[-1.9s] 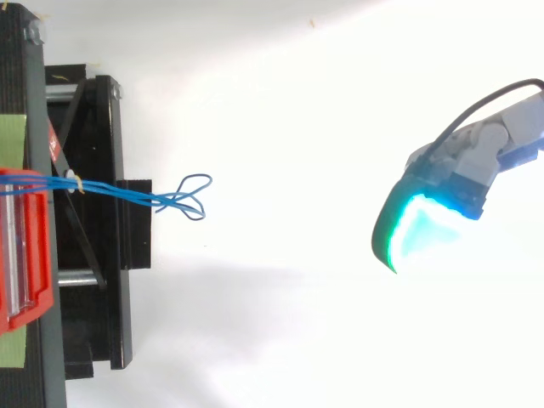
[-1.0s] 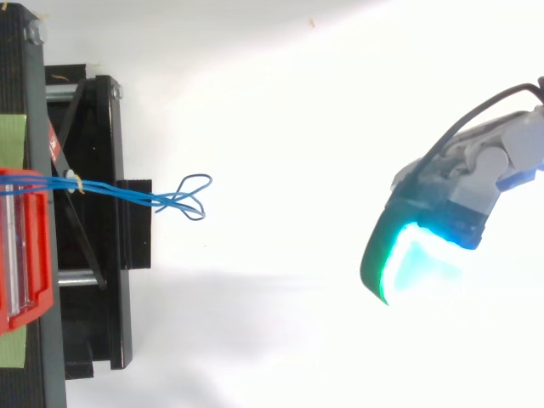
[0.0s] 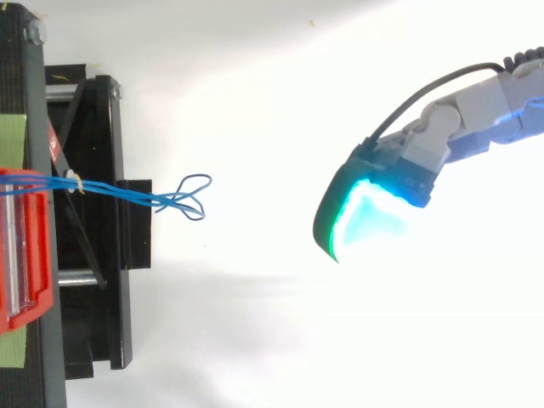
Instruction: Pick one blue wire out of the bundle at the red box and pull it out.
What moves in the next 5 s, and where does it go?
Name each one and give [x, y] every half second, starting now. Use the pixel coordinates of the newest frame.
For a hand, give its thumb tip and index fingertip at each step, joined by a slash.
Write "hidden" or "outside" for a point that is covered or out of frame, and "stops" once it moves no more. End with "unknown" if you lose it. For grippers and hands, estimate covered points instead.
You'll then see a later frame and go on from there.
robot hand with glowing fingertips: [542, 349]/[354, 261] [541, 311]/[346, 246] [490, 278]/[332, 226] [463, 240]/[315, 193] [420, 214]/[295, 173] [337, 143]/[235, 115] outside outside [212, 0]/[174, 0] [166, 141]/[129, 102] [166, 197]/[136, 151]

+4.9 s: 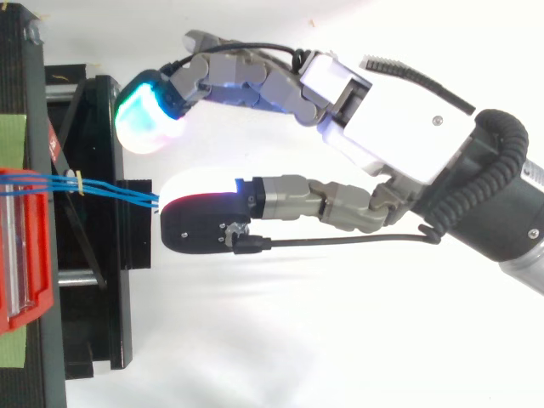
blue wire: [110, 187] [110, 187] [110, 187] [110, 187] [110, 187] [112, 191] [115, 192] [117, 187] [116, 184] [115, 181] [127, 166]
pair of blue wires: [109, 193] [109, 193] [109, 193] [109, 193] [109, 195] [110, 201] [111, 205] [111, 204] [110, 200] [109, 195] [118, 184]
yellow rubber band: [80, 184] [80, 184] [80, 184] [80, 184] [80, 184] [80, 188] [82, 193] [88, 198] [76, 195] [65, 192] [97, 178]
robot hand with glowing fingertips: [167, 193]/[138, 147] [158, 211]/[128, 169] [137, 220]/[105, 181] [132, 218]/[102, 186] [127, 219]/[100, 198] [115, 226]/[89, 202] [105, 230]/[79, 203] [100, 219]/[82, 200] [93, 208]/[76, 201] [87, 197]/[69, 201] [117, 179]/[101, 184]

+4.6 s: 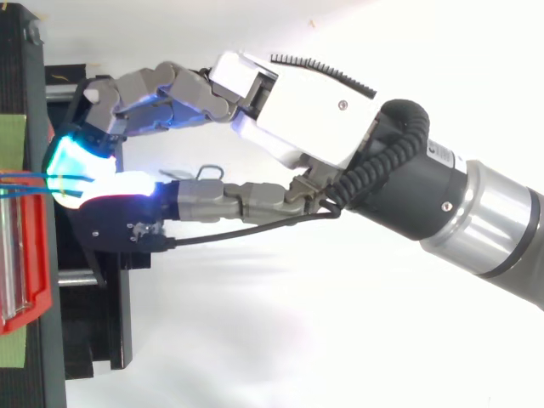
blue wire: [115, 180] [130, 162] [146, 144] [162, 126] [162, 131] [164, 137] [166, 139] [169, 136] [173, 139] [175, 145] [172, 140]
pair of blue wires: [109, 195] [120, 182] [131, 169] [143, 156] [120, 179] [114, 201] stops
yellow rubber band: [63, 191] [106, 174] [149, 157] [192, 140] [191, 181] [189, 215] stops
robot hand with glowing fingertips: [86, 195]/[68, 201] [124, 175]/[109, 180] [163, 156]/[151, 158] [201, 136]/[192, 136] [204, 152]/[191, 144] [202, 143]/[198, 147] [199, 134]/[204, 149] [198, 133]/[200, 144] [197, 136]/[198, 146] [208, 140]/[212, 151] [203, 136]/[203, 149]

